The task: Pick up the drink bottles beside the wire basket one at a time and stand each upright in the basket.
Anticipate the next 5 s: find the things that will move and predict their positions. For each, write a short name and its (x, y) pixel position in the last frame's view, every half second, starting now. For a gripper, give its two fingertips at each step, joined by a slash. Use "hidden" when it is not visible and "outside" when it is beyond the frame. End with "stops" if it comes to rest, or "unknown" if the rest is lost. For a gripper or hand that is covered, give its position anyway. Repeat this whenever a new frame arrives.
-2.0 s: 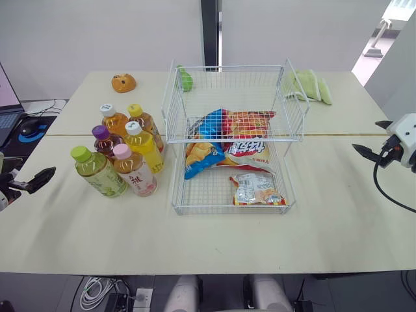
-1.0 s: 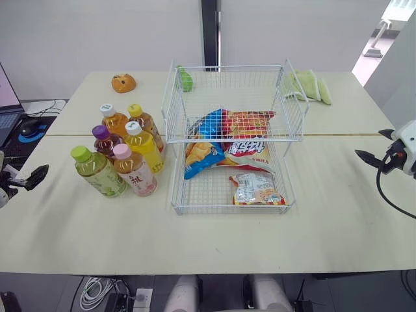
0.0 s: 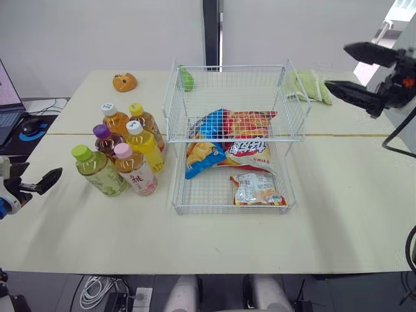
green tea bottle with green cap: (101, 173) (101, 173) (101, 173) (101, 173) (101, 173) (101, 173) (101, 173) (99, 172) (79, 178) (56, 143) (55, 70)
left gripper: (30, 163)/(62, 168) (41, 164)/(72, 168) (24, 185)/(58, 186) (25, 180)/(62, 182) (37, 170)/(73, 173) (55, 155)/(89, 161) (74, 140)/(105, 148) (81, 144)/(98, 148) (58, 148)/(75, 150) (33, 98)/(51, 105) (26, 1)/(44, 13)
right gripper: (344, 47)/(324, 83) (263, 76)/(266, 125) (239, 79)/(244, 131) (235, 78)/(243, 129) (234, 78)/(242, 127) (235, 78)/(241, 127) (236, 79)/(240, 127) (237, 78)/(242, 128) (236, 81)/(240, 131) (239, 82)/(243, 130) (246, 77)/(248, 122)

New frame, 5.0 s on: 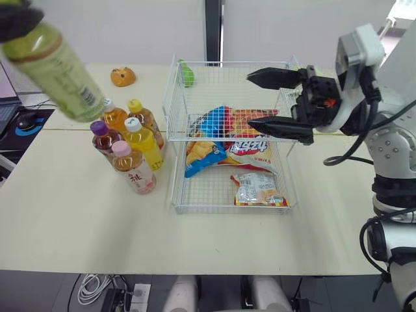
green tea bottle with green cap: (55, 70) (142, 33) (234, 34) (245, 44) (256, 55) (265, 64) (263, 64) (259, 65) (262, 66) (264, 66) (266, 67)
left gripper: (26, 1)/(44, 13) outside (234, 0)/(252, 0) (249, 1)/(270, 10) (264, 2)/(287, 20) (259, 3)/(286, 22) (164, 3)/(197, 5) (43, 44)/(74, 50) (2, 152)/(20, 153) (15, 148)/(43, 148) (35, 141)/(71, 142)
right gripper: (246, 77)/(248, 122) (289, 57)/(274, 99) (312, 64)/(289, 104) (314, 66)/(291, 105) (317, 68)/(292, 105) (317, 66)/(292, 103) (301, 54)/(280, 96) (262, 70)/(252, 115) (235, 92)/(238, 139) (240, 91)/(241, 137) (245, 91)/(244, 136)

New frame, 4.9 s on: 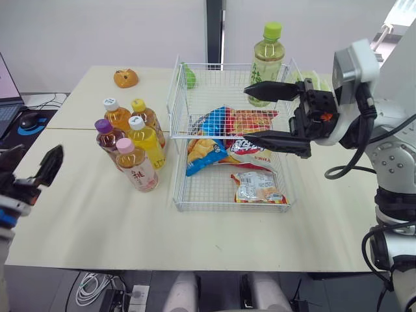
iced tea bottle with purple cap: (113, 144) (113, 144) (113, 144) (113, 144) (110, 145) (104, 129) (95, 82) (86, 35) (181, 36) (216, 50) (221, 55)
left gripper: (25, 145)/(62, 145) (77, 126)/(109, 130) (89, 119)/(119, 124) (94, 117)/(117, 121) (99, 119)/(113, 122) (95, 120)/(110, 124) outside outside (170, 0)/(188, 0) (218, 3)/(233, 12) (224, 5)/(242, 18)
right gripper: (244, 90)/(243, 136) (251, 91)/(246, 136) (251, 92)/(245, 135) (250, 90)/(243, 133) (250, 88)/(242, 131) (251, 84)/(243, 127) (256, 74)/(245, 117) (261, 65)/(248, 107) (280, 62)/(260, 104) (287, 68)/(265, 107) (289, 67)/(266, 106)

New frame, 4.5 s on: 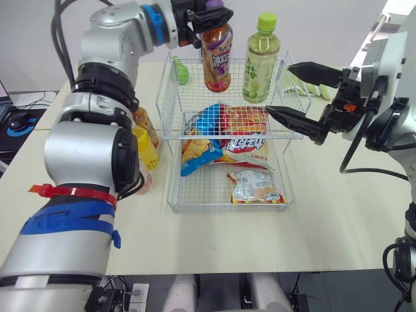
iced tea bottle with purple cap: (216, 50) (221, 55) (226, 60) (227, 63) (223, 63) (228, 65) (232, 66) (233, 66) (233, 66) (230, 66) (228, 66)
orange drink bottle with white cap: hidden hidden hidden hidden (107, 124) (112, 123) (117, 123) (118, 123) (118, 123) (116, 123) (114, 123)
left gripper: (218, 3)/(233, 12) (224, 5)/(242, 18) (230, 6)/(251, 24) (188, 5)/(216, 19) (90, 17)/(127, 17) (55, 104)/(93, 99) (20, 191)/(60, 182) (21, 185)/(60, 179) (31, 156)/(70, 154) (47, 127)/(84, 129) (78, 106)/(109, 111)
right gripper: (287, 68)/(265, 107) (289, 67)/(266, 106) (290, 67)/(266, 105) (284, 67)/(262, 106) (265, 70)/(250, 111) (244, 78)/(238, 122) (223, 87)/(225, 133) (220, 85)/(222, 131) (222, 82)/(221, 126) (224, 78)/(219, 122) (230, 77)/(224, 119)

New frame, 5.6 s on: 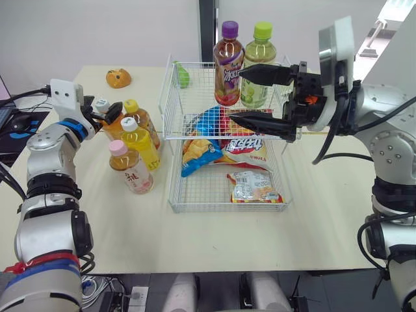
orange drink bottle with white cap: (114, 123) (97, 98) (80, 73) (72, 40) (150, 31) (187, 48) (193, 58) (193, 61) (190, 62) (204, 65) (205, 66)
left gripper: (94, 96)/(122, 102) (79, 62)/(104, 67) (64, 27)/(85, 32) (57, 0)/(75, 0) outside (186, 2)/(202, 6) (193, 9)/(211, 22) (159, 8)/(184, 19) (68, 9)/(103, 9) (36, 146)/(70, 146) (47, 183)/(81, 181)
right gripper: (238, 73)/(229, 116) (244, 70)/(233, 112) (250, 68)/(236, 109) (259, 62)/(242, 102) (278, 66)/(256, 106) (282, 69)/(256, 106) (283, 68)/(256, 106) (283, 68)/(259, 106) (282, 72)/(265, 111) (253, 115)/(251, 160) (249, 125)/(249, 170)

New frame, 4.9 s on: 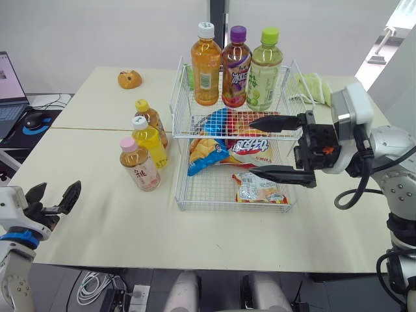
peach drink bottle with pink cap: (138, 166) (138, 166) (138, 166) (138, 166) (138, 166) (137, 166) (136, 166) (136, 166) (135, 167) (108, 147) (87, 92)
left gripper: (46, 183)/(80, 181) (51, 183)/(85, 182) (50, 192)/(87, 190) (53, 182)/(93, 183) (66, 166)/(107, 170) (94, 150)/(129, 156) (118, 139)/(150, 146) (122, 136)/(150, 144) (124, 138)/(140, 141) (98, 108)/(112, 115) (72, 25)/(89, 37)
right gripper: (249, 125)/(249, 170) (248, 125)/(249, 172) (244, 125)/(247, 171) (239, 123)/(242, 168) (236, 121)/(240, 165) (238, 118)/(241, 163) (240, 116)/(241, 161) (240, 116)/(240, 160) (240, 115)/(239, 158) (238, 110)/(237, 154) (244, 97)/(237, 137)

